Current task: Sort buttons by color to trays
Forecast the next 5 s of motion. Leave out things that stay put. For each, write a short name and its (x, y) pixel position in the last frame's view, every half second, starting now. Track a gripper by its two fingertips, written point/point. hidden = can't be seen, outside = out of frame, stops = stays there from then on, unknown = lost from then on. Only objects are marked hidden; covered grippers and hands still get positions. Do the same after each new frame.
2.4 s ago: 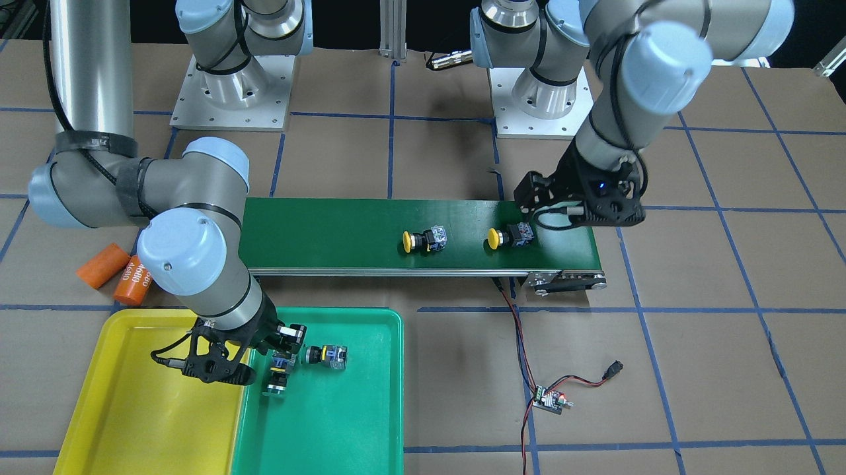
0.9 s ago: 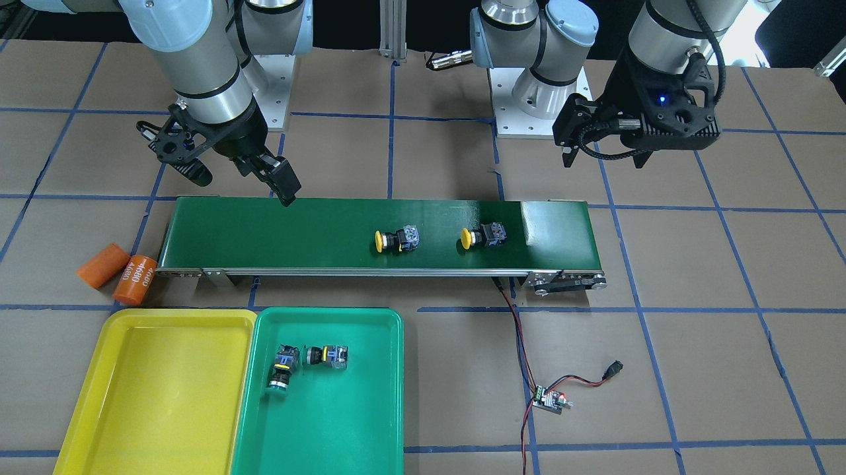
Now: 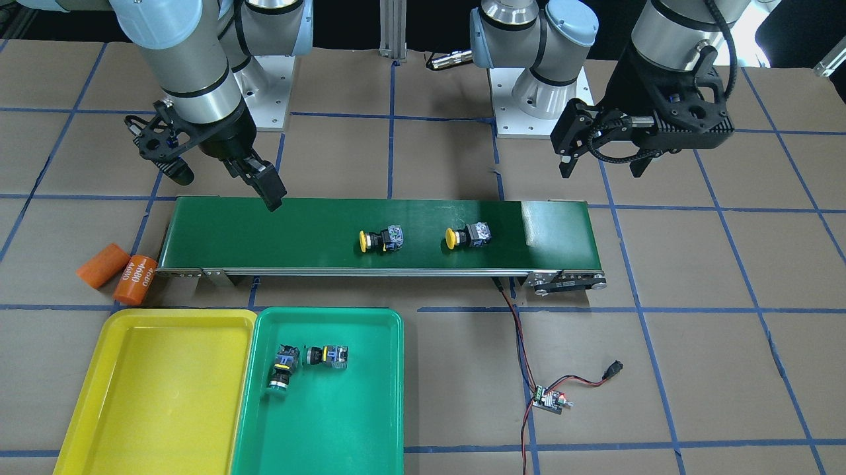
yellow push button: (381, 240) (372, 240) (363, 239) (353, 239) (343, 239) (334, 239) (327, 240) (319, 241) (293, 253) (259, 271) (205, 316)
yellow push button: (468, 236) (460, 236) (451, 236) (441, 236) (432, 236) (423, 236) (413, 236) (404, 236) (394, 236) (384, 236) (375, 235)
robot's right gripper: (275, 207)/(241, 175) (273, 210)/(239, 178) (271, 216)/(254, 176) (305, 239)/(293, 198) (320, 254)/(307, 214) (324, 260)/(312, 220) (324, 259)/(313, 221) (320, 250)/(315, 235) (312, 256)/(307, 240) (256, 280)/(249, 263) (180, 337)/(170, 321)

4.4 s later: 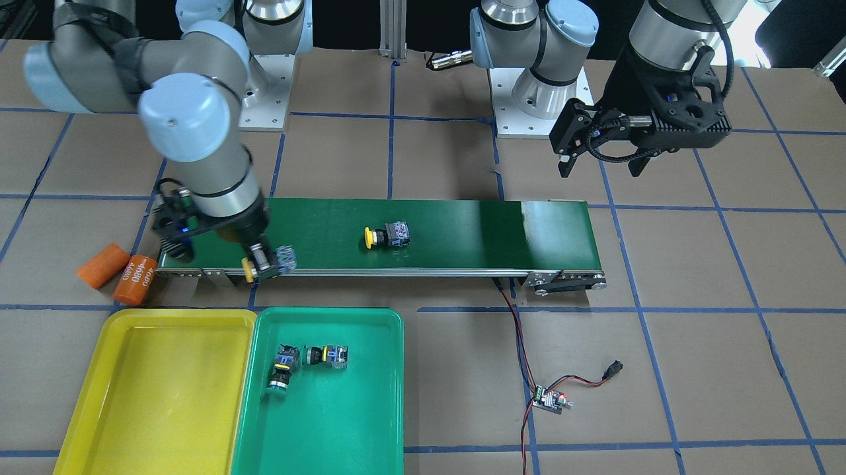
yellow push button: (270, 263) (215, 307) (179, 350) (185, 388) (188, 404) stops
yellow push button: (386, 236) (377, 235) (367, 235) (358, 235) (348, 235) (338, 235) (329, 235) (320, 235) (311, 236) (302, 237) (289, 247)
robot's right gripper: (275, 272)/(268, 256) (186, 327)/(176, 311) (182, 351)/(171, 336) (189, 341)/(162, 302) (210, 261)/(184, 220) (252, 217)/(231, 178) (281, 231)/(264, 194) (302, 245)/(285, 209) (306, 254)/(289, 218) (307, 256)/(290, 222) (304, 252)/(295, 236)

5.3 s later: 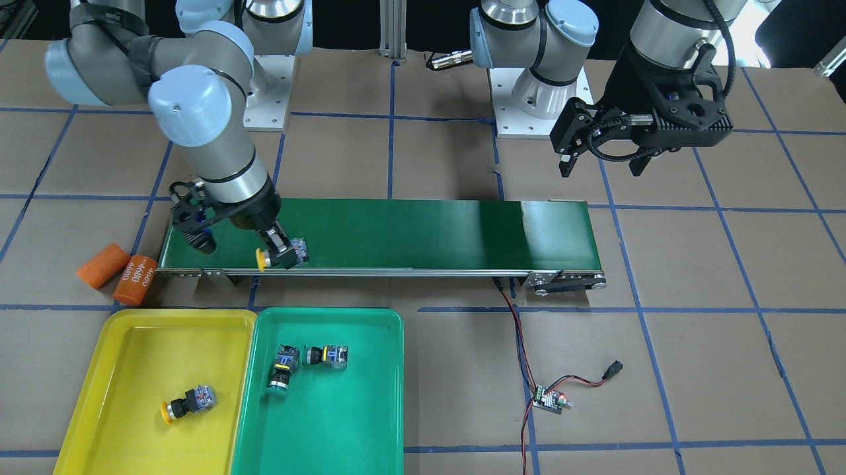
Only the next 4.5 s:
yellow push button: (282, 255) (231, 308) (181, 362) stops
robot's right gripper: (289, 265)/(278, 249) (204, 327)/(191, 310) (182, 354)/(166, 334) (194, 309)/(159, 276) (223, 199)/(170, 182) (222, 128)/(160, 117) (220, 140)/(157, 130) stops

